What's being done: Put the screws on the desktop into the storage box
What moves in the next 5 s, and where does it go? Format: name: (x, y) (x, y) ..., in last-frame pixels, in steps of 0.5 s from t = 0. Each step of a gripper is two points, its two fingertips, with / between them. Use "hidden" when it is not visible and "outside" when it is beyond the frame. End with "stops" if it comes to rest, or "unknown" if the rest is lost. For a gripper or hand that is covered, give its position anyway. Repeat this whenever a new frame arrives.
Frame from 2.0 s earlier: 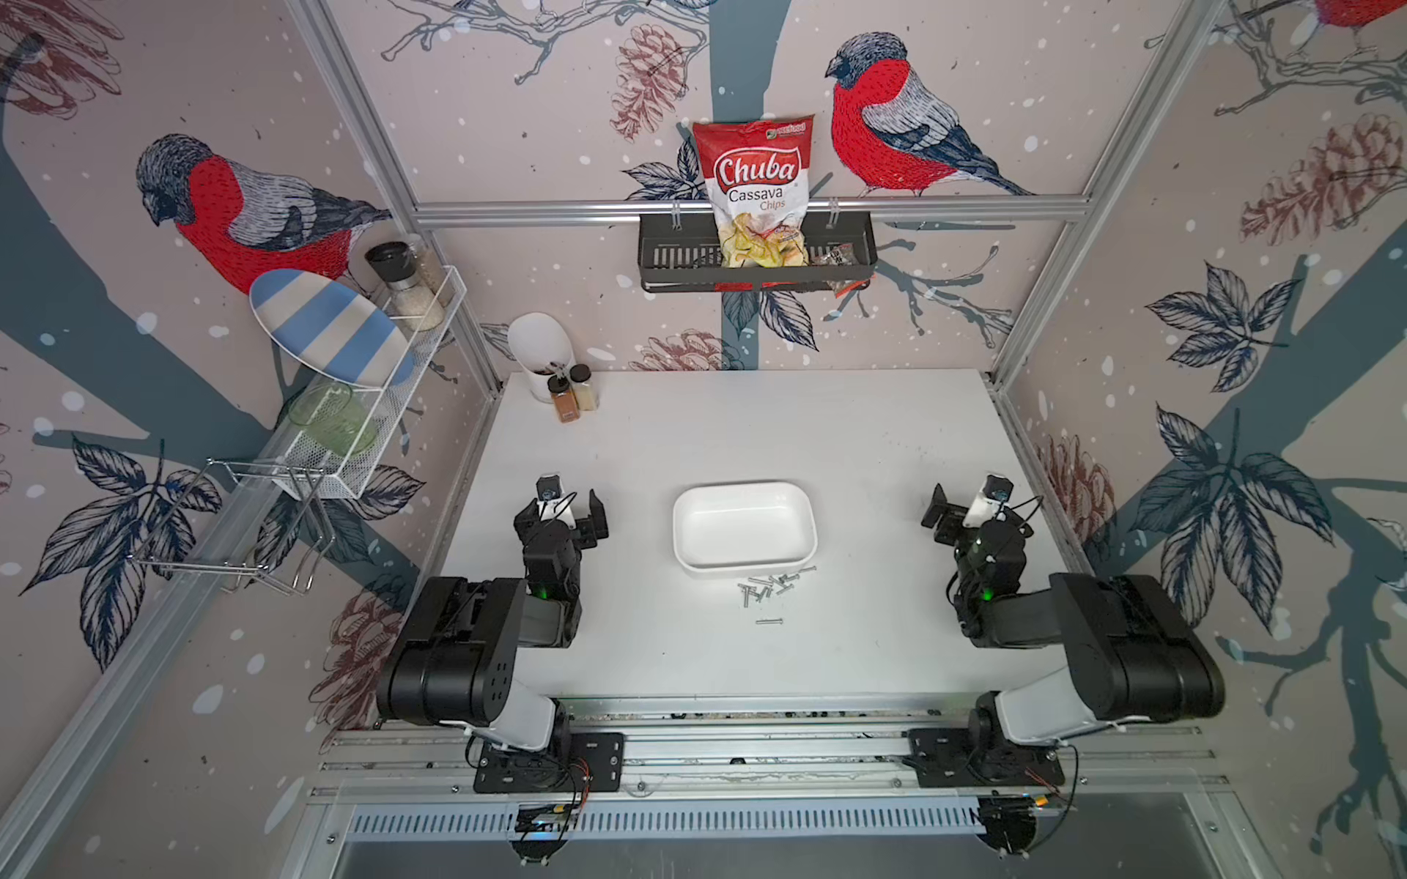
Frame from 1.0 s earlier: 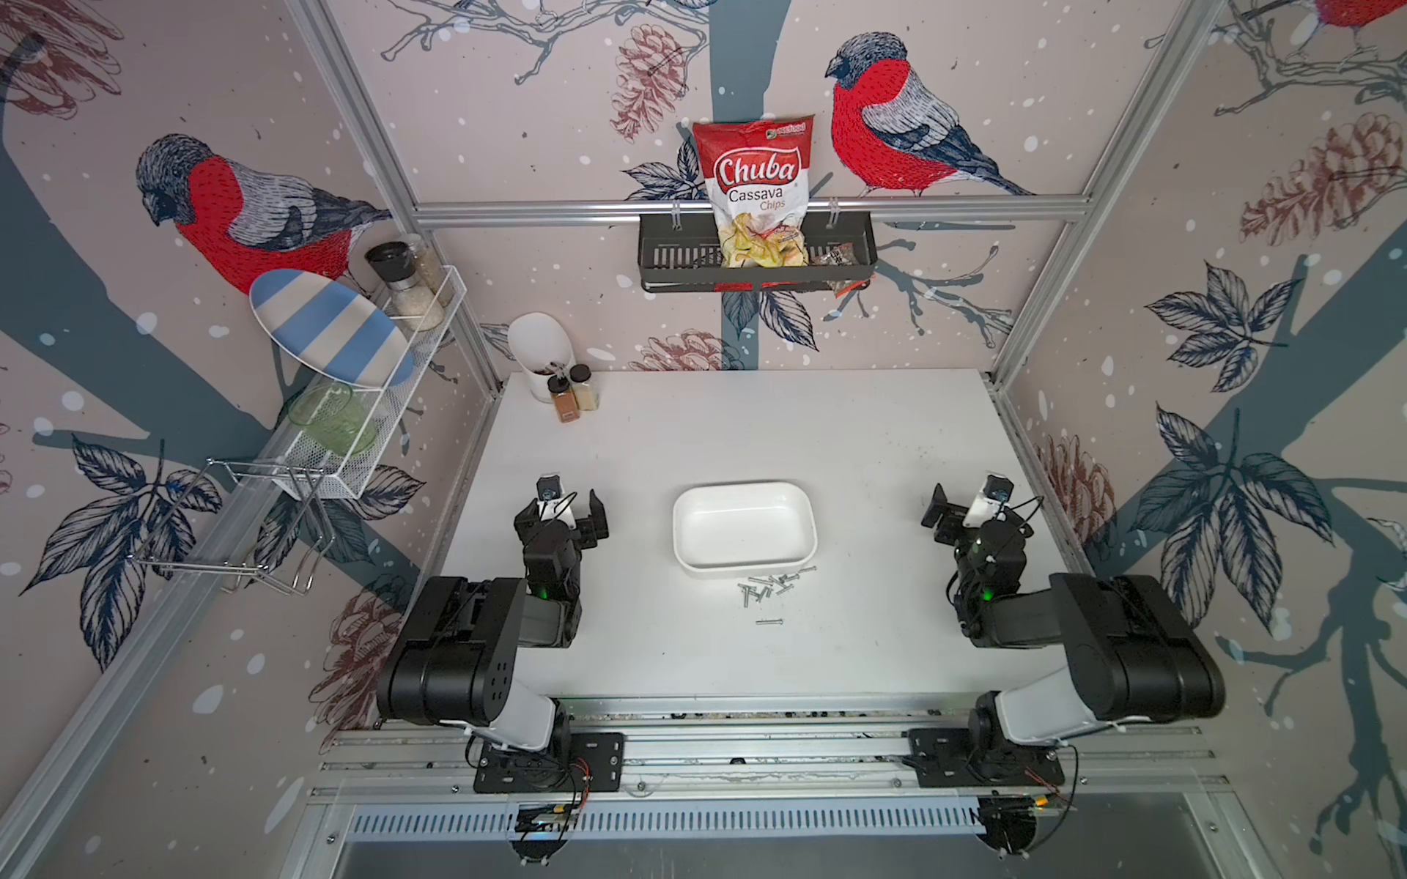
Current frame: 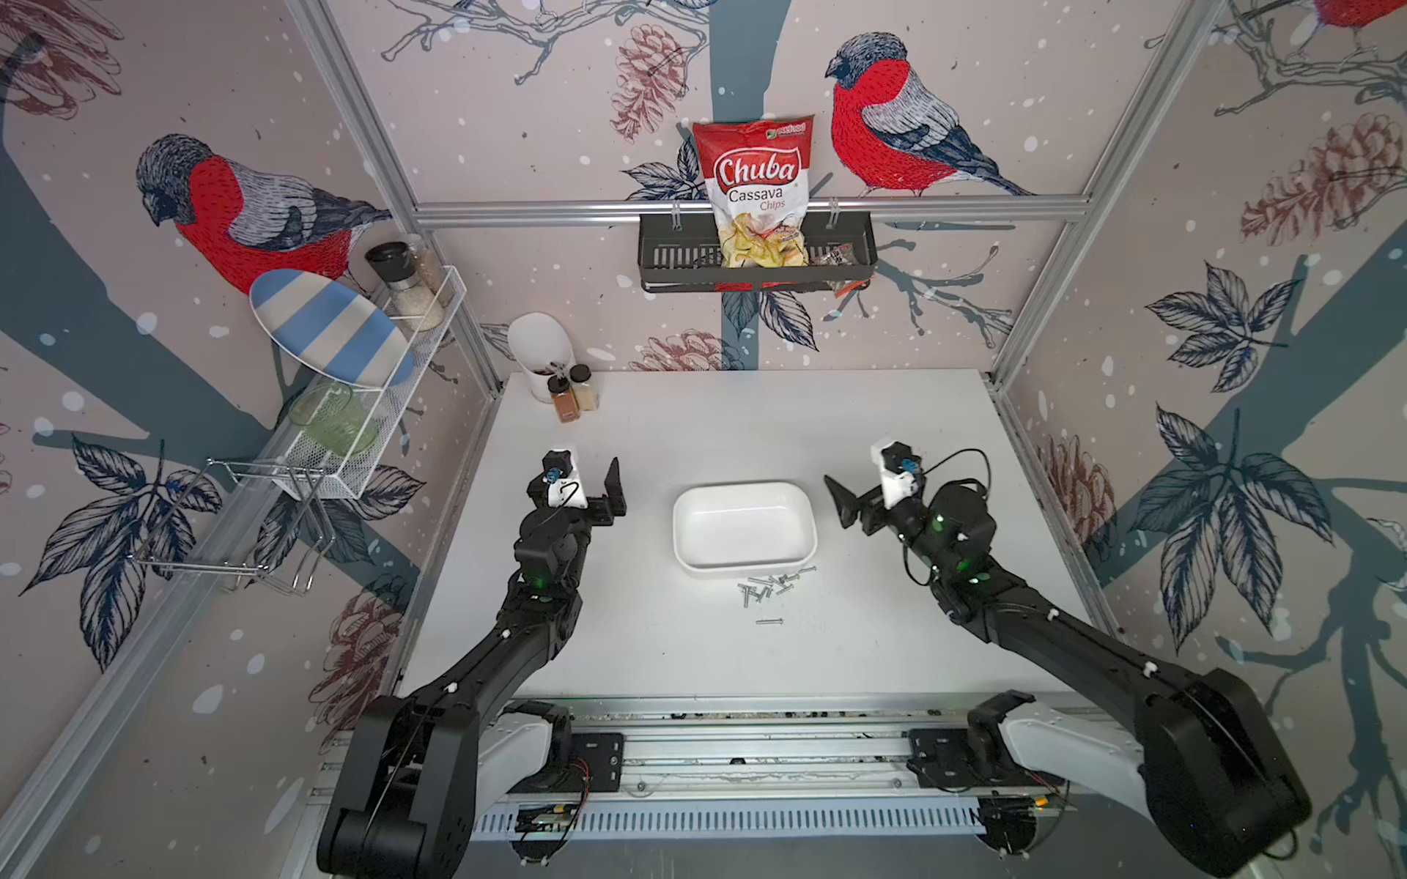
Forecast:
small silver screw: (769, 622) (769, 622) (769, 622) hidden hidden hidden (785, 560) hidden hidden hidden hidden
robot's left gripper: (561, 460)/(614, 460) (594, 457)/(640, 464) (594, 460)/(639, 463) (593, 461)/(639, 464) (593, 463)/(638, 464) (614, 487)/(652, 488) (657, 534)/(685, 540) (708, 588)/(731, 599) (728, 606)/(748, 618) (741, 605)/(756, 613) (742, 601)/(753, 607)
robot's right gripper: (827, 477)/(873, 449) (746, 597)/(755, 568) (760, 621)/(764, 602) (764, 627)/(768, 608) (765, 615)/(765, 613) (764, 602)/(765, 600) (776, 520)/(778, 519) stops

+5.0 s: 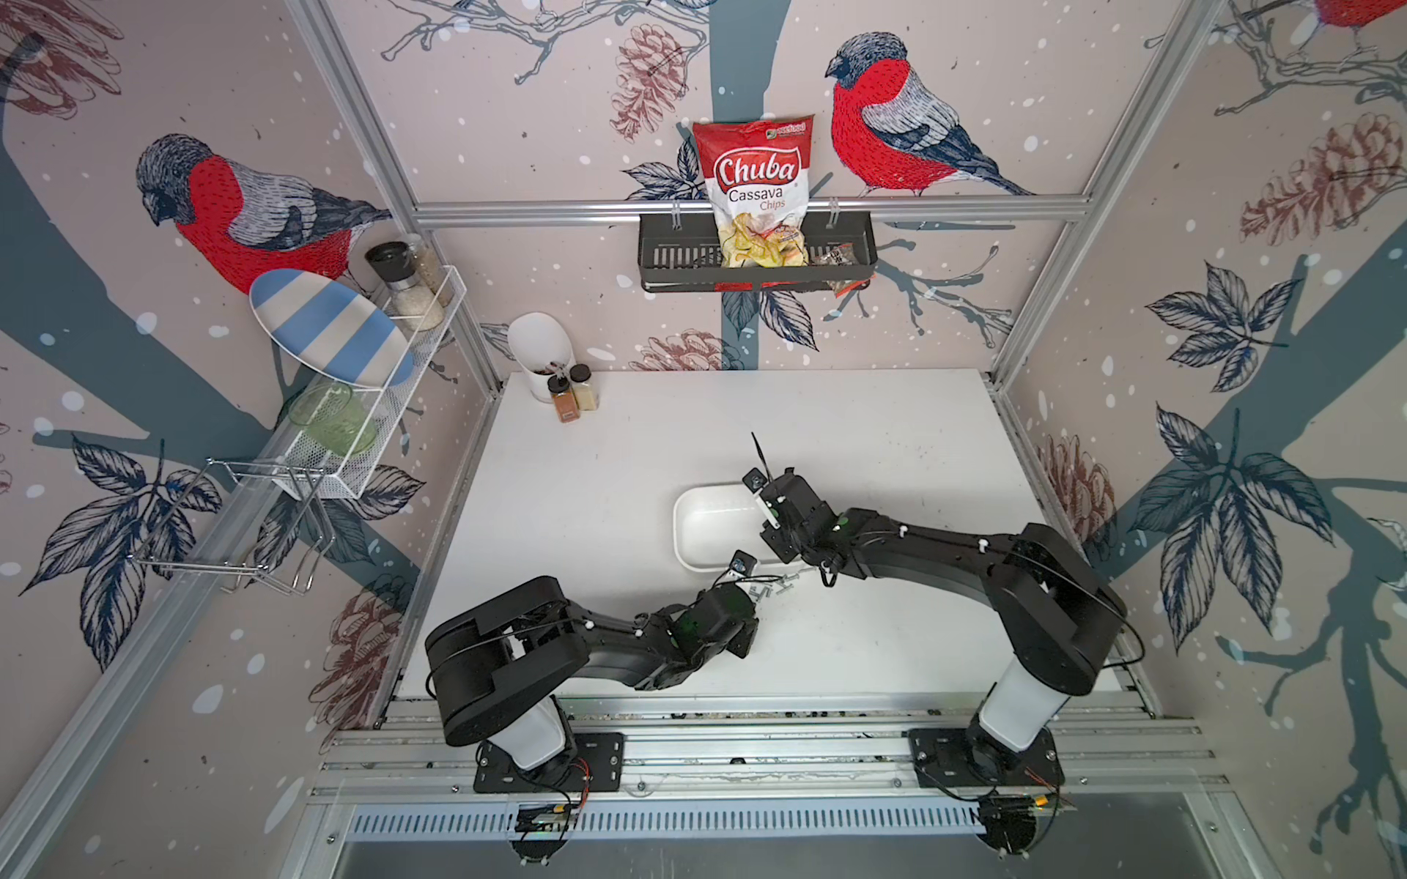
robot's left gripper: (742, 601)/(753, 607) (745, 598)/(748, 600) (747, 591)/(750, 592) (735, 539)/(738, 541) (727, 530)/(729, 531) (724, 532)/(727, 533) (720, 532)/(730, 536) stops
robot's right gripper: (773, 522)/(784, 512) (772, 523)/(783, 513) (774, 515)/(786, 505) (786, 529)/(805, 517) (778, 591)/(797, 579) (773, 595)/(789, 585) (776, 592)/(789, 584) (761, 597)/(771, 590) (765, 592)/(768, 590) (757, 596)/(763, 592) (748, 596)/(753, 592)

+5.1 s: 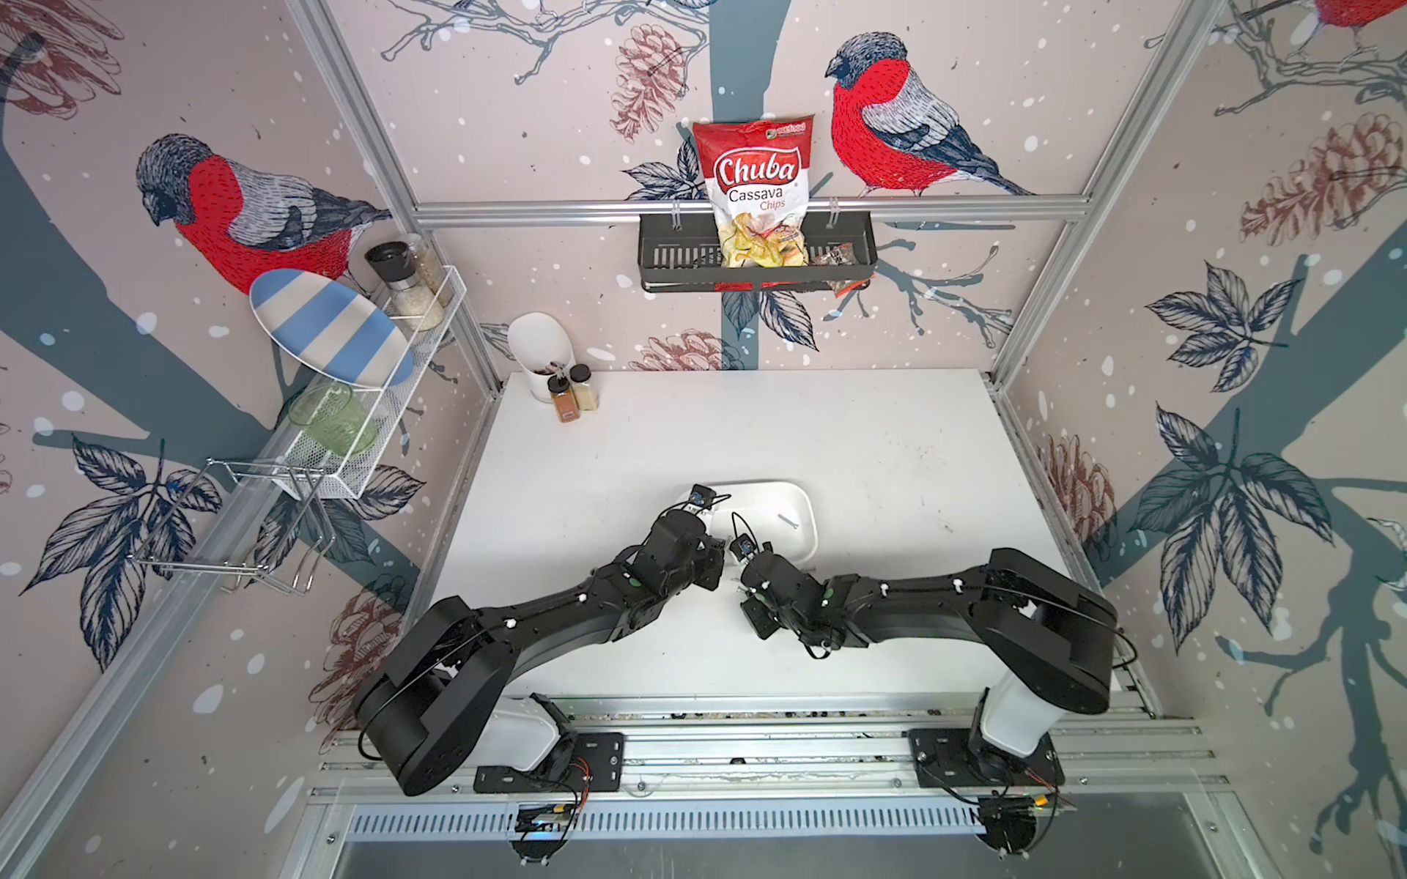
robot's left gripper: (711, 538)/(723, 543) (710, 538)/(723, 542) (709, 543)/(722, 547) (714, 552)/(727, 557) (724, 573)/(735, 579) (731, 582)/(742, 588) (737, 593)/(748, 599) (726, 581)/(739, 587) (712, 568)/(725, 573) (714, 567)/(727, 572) (730, 580)/(742, 586)
robot's right gripper: (748, 596)/(754, 591) (754, 597)/(760, 592) (758, 595)/(761, 593) (760, 593)/(763, 591) (777, 529)/(778, 528) (777, 517)/(779, 516) (781, 581)/(791, 575) (795, 607)/(801, 603) (789, 601)/(797, 596) stops

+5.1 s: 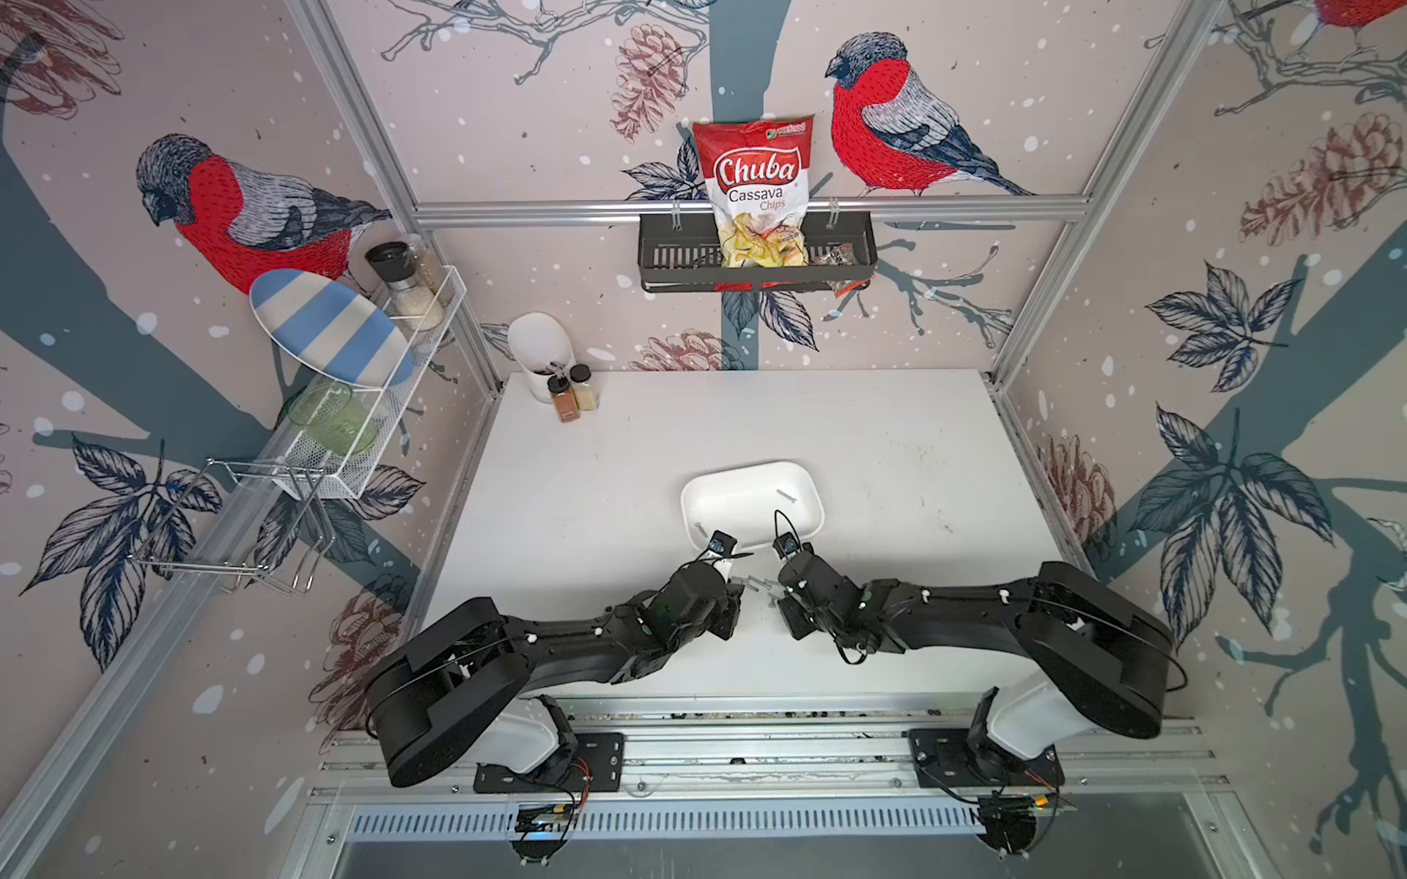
robot's left gripper: (729, 582)/(742, 588) (732, 585)/(745, 591) (733, 591)/(746, 598) (750, 598)/(764, 607) (759, 594)/(772, 602) (768, 597)/(780, 604) (768, 599)/(777, 604) (763, 600)/(773, 606) (765, 599)/(771, 603) (762, 601)/(768, 605) (762, 588)/(768, 592)
robot's right gripper: (787, 598)/(793, 595) (786, 602)/(793, 598) (790, 602)/(792, 601) (788, 553)/(790, 552) (785, 513)/(786, 512) (787, 516)/(791, 514) (785, 524)/(795, 518) (784, 527)/(795, 522) (786, 524)/(796, 519) (787, 520)/(797, 514) (790, 512)/(801, 507)

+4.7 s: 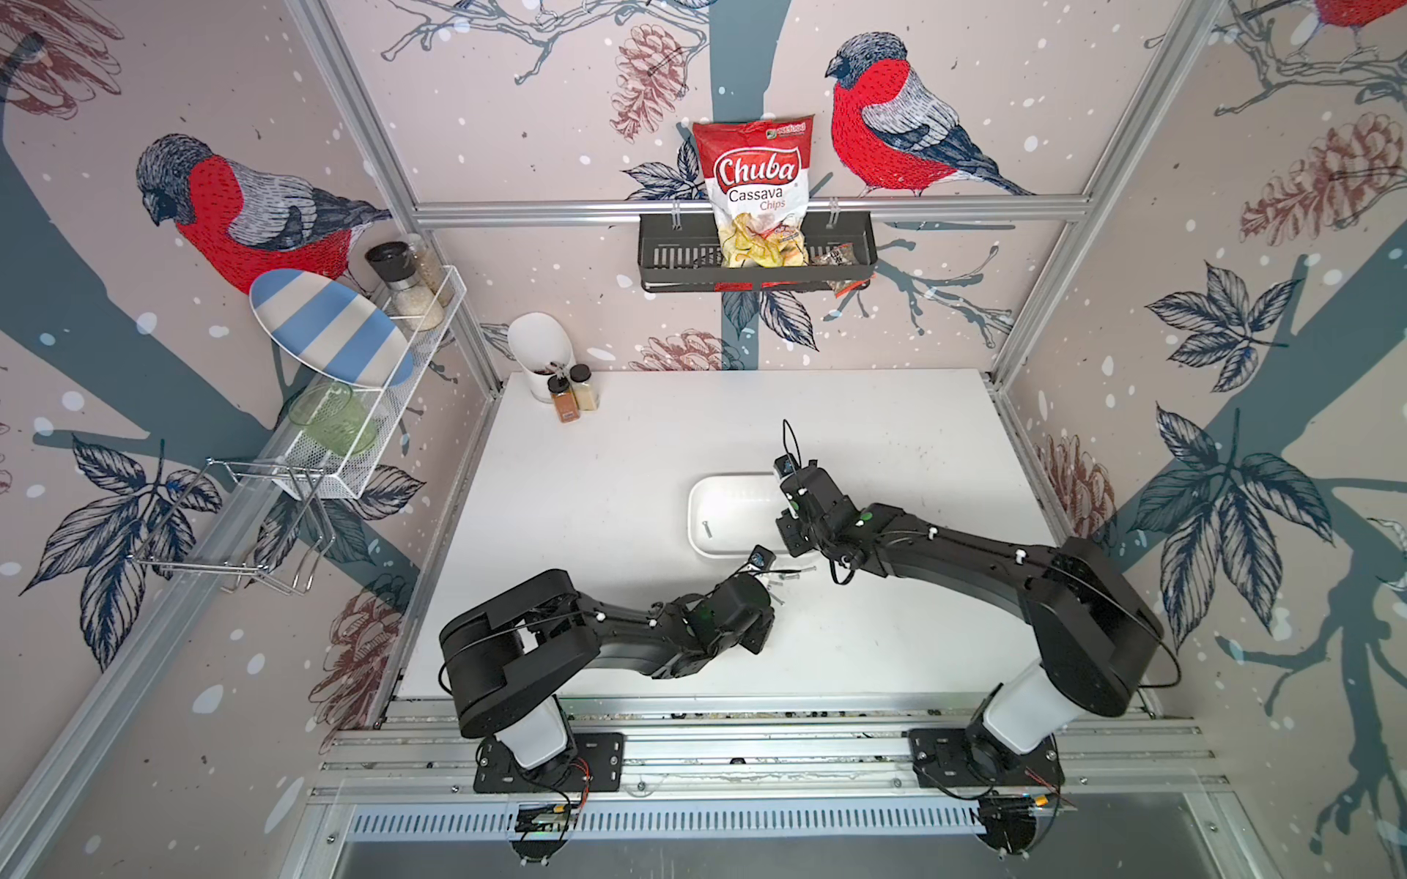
robot's left gripper: (761, 600)/(766, 604) (756, 571)/(761, 574) (736, 517)/(741, 519) (739, 517)/(741, 518) (737, 518)/(742, 520) (731, 512)/(742, 516) (714, 522)/(725, 525) (728, 518)/(740, 525) (768, 536)/(775, 552) (757, 586)/(758, 603) (744, 579)/(745, 597)
robot's right gripper: (788, 518)/(798, 512) (794, 508)/(806, 503) (791, 556)/(803, 549) (777, 611)/(788, 602) (775, 604)/(786, 596) (773, 599)/(784, 592) (775, 598)/(777, 597) (785, 511)/(787, 510) stops

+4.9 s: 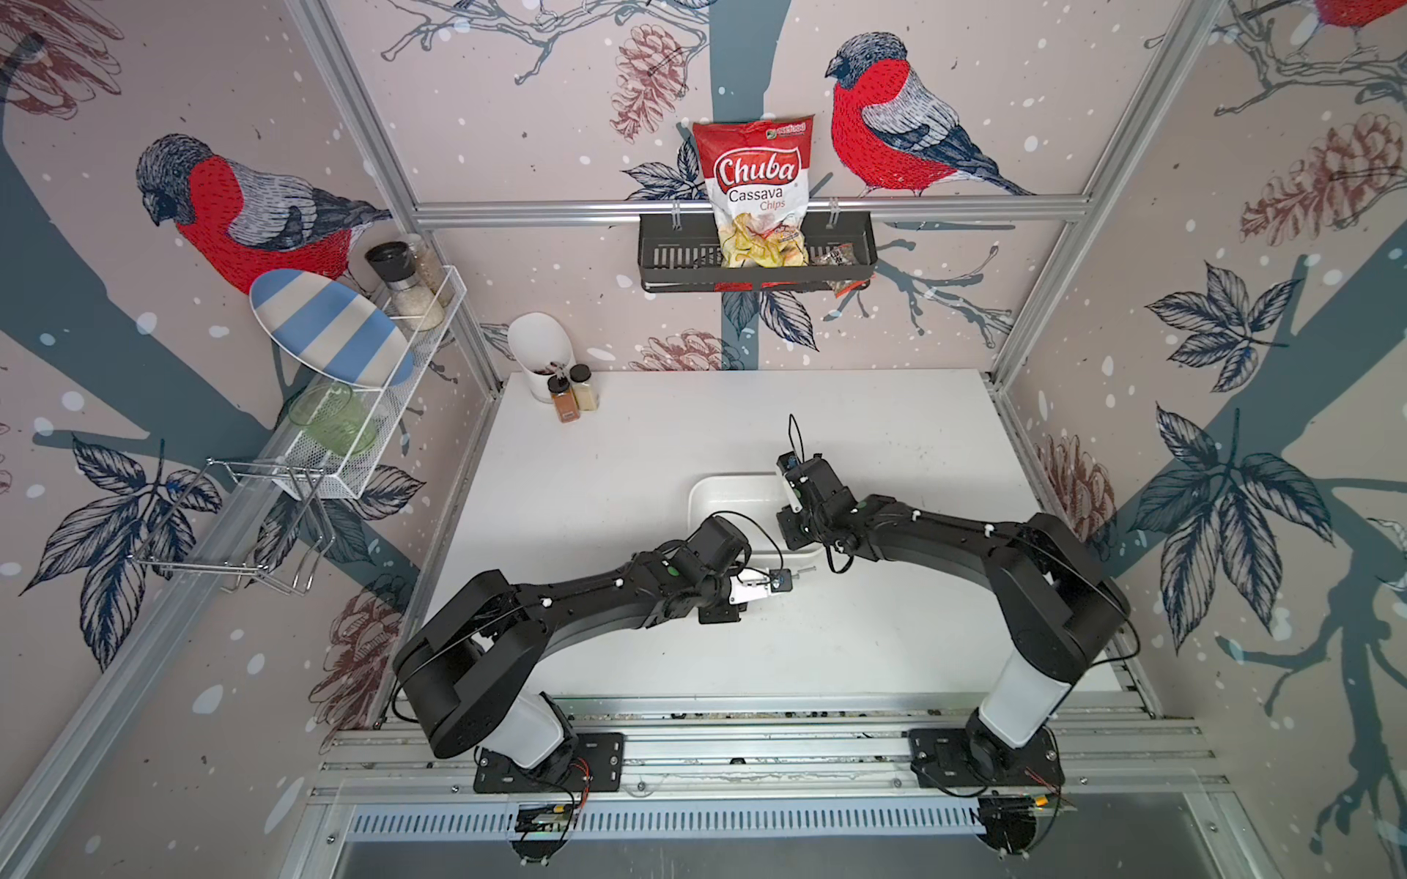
robot's left gripper: (745, 581)/(746, 598) (748, 579)/(749, 593) (752, 577)/(752, 587) (756, 579)/(756, 588) (758, 583)/(759, 594) (758, 589)/(759, 592) (761, 588)/(762, 591) (760, 571)/(761, 573) (750, 527)/(751, 529) (746, 503)/(747, 504) (743, 509)/(744, 511)
robot's right gripper: (785, 519)/(794, 515) (788, 511)/(799, 507) (787, 510)/(796, 505) (787, 511)/(797, 507) (787, 512)/(797, 507) (787, 511)/(797, 507) (790, 511)/(800, 506) (788, 497)/(798, 492) (801, 499)/(814, 495) (793, 556)/(805, 550) (804, 570)/(816, 565)

